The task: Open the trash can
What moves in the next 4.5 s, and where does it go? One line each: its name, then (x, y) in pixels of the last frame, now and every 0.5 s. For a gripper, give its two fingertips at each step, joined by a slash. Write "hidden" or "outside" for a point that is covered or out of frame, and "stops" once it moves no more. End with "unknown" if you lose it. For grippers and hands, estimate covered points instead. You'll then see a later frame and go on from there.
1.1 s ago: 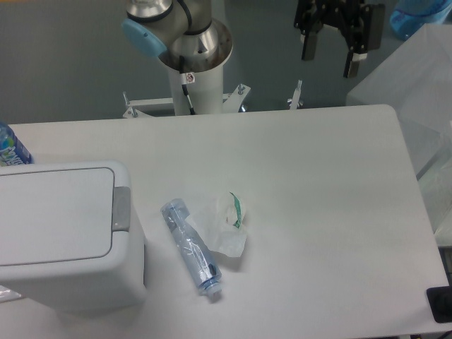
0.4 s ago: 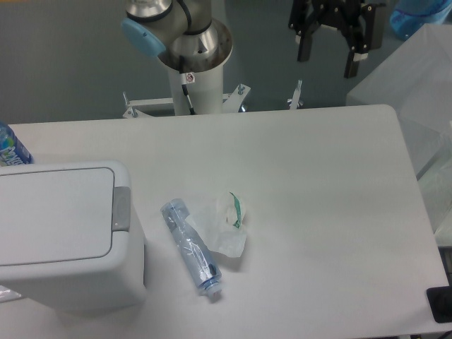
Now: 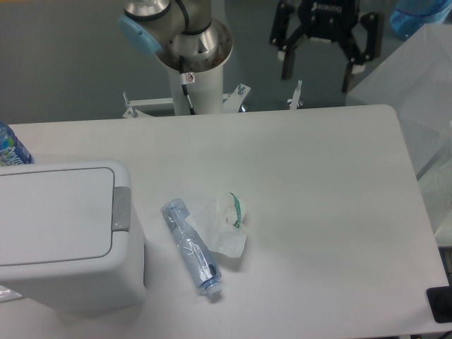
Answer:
black two-finger gripper: (286, 78)/(345, 92) (233, 122)/(299, 137) (182, 167)/(243, 186) (154, 190)/(214, 207) (132, 208)/(191, 225) (130, 211)/(189, 228) (128, 213)/(186, 229) stops

